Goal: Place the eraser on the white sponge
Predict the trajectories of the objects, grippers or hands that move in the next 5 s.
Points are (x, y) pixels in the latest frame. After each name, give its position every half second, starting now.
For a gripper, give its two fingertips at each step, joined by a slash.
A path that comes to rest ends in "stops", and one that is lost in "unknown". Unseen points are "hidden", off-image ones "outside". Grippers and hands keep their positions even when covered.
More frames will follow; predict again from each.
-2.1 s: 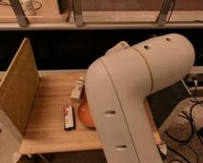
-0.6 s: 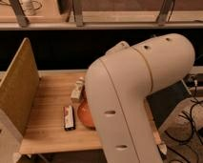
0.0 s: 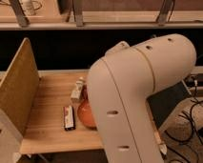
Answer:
robot's right gripper: (103, 70)/(121, 65) (91, 69)/(108, 59) (88, 75)/(103, 64) (88, 79)/(104, 68) (73, 82)/(89, 69) (68, 85)/(84, 73) (61, 92)/(77, 80) (50, 106)/(67, 93) (50, 106)/(67, 93) (50, 106)/(68, 95) (54, 108)/(71, 97)

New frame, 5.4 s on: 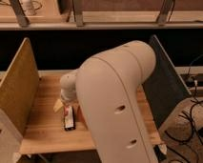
black eraser with white label: (69, 118) (69, 119) (68, 119) (68, 120) (66, 120) (64, 120) (64, 111) (66, 101) (72, 95) (79, 88) (86, 85)
robot's right gripper: (57, 111)/(74, 100) (54, 115)/(71, 105) (55, 116)/(72, 106) (52, 119)/(69, 110) (55, 118)/(66, 112) (58, 114)/(60, 113) (55, 104)/(56, 104) (63, 90)/(64, 89) (73, 82)/(74, 81) (76, 79)/(77, 79) (84, 73)/(85, 73)

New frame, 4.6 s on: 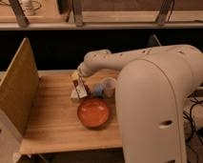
black eraser with white label: (80, 87) (88, 85) (97, 85) (97, 86) (98, 87) (97, 88) (97, 89) (99, 89) (100, 90) stops
robot's right gripper: (78, 78)/(79, 77) (86, 73)/(87, 73) (97, 75)/(98, 75) (98, 75)/(99, 75) (99, 78)/(100, 78) (96, 80)/(100, 80) (95, 81)/(102, 80) (95, 81)/(102, 80) (95, 81)/(102, 80) (94, 81)/(102, 81) (90, 81)/(107, 81)

